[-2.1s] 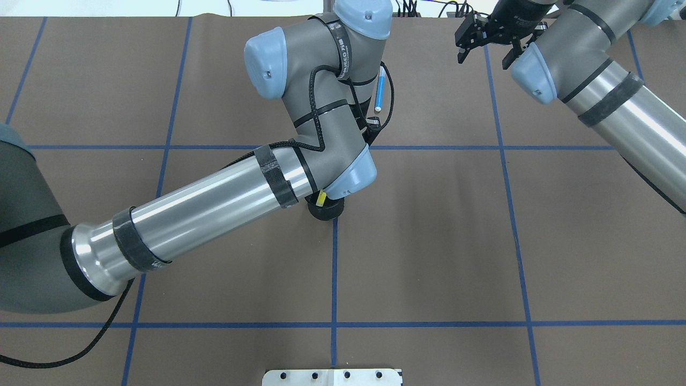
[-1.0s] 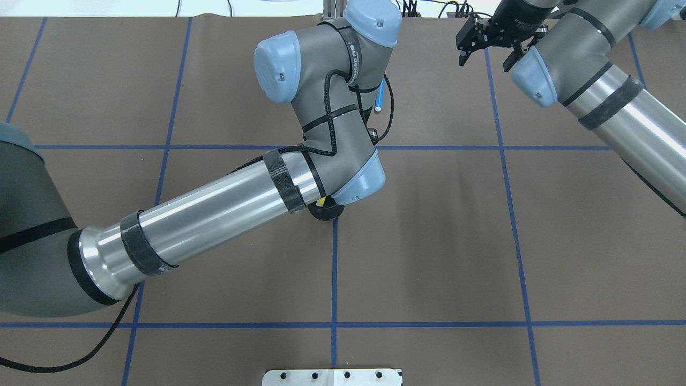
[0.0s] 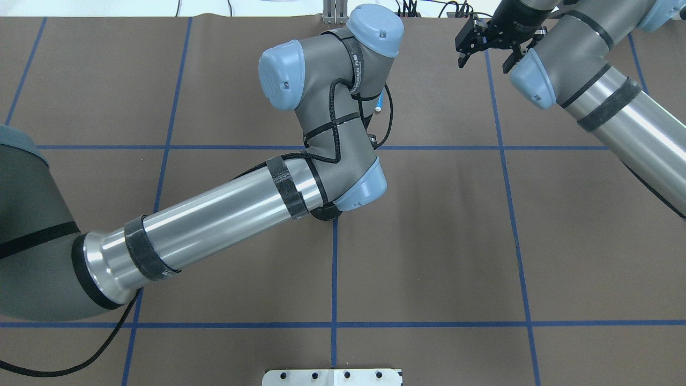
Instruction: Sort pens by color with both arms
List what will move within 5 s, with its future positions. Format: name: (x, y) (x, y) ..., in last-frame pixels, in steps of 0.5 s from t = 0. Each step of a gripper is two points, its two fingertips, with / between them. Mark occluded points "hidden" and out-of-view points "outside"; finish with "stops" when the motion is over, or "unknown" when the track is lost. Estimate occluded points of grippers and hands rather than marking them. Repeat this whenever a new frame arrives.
yellow marker pen: hidden hidden hidden hidden (316, 159) (303, 108) hidden hidden hidden (273, 55) (292, 71)
robot's left gripper: (321, 169)/(339, 170) (326, 170)/(337, 171) (327, 168)/(335, 168) (326, 165)/(334, 165) (322, 146)/(331, 146) (289, 67)/(300, 67) (256, 9)/(266, 6) (265, 4)/(273, 1) (262, 27)/(268, 24) (271, 55)/(277, 52) (286, 65)/(291, 61)

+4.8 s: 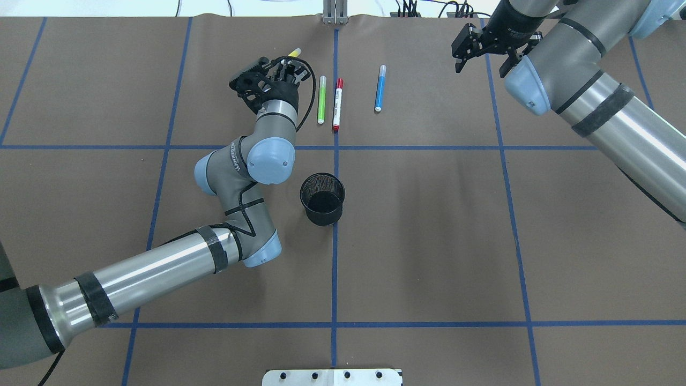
yellow marker pen: (285, 64) (301, 80) (307, 86) stops
robot's left gripper: (282, 62)/(288, 59) (287, 68)/(297, 62) (295, 63)/(332, 52) (242, 53)/(282, 50) (114, 49)/(160, 60) outside/(34, 65) outside outside outside outside outside
robot's right gripper: (459, 70)/(499, 74) (459, 70)/(499, 74) (457, 63)/(498, 67) (467, 56)/(510, 60) (517, 49)/(561, 53) (615, 63)/(661, 62) outside outside outside outside outside

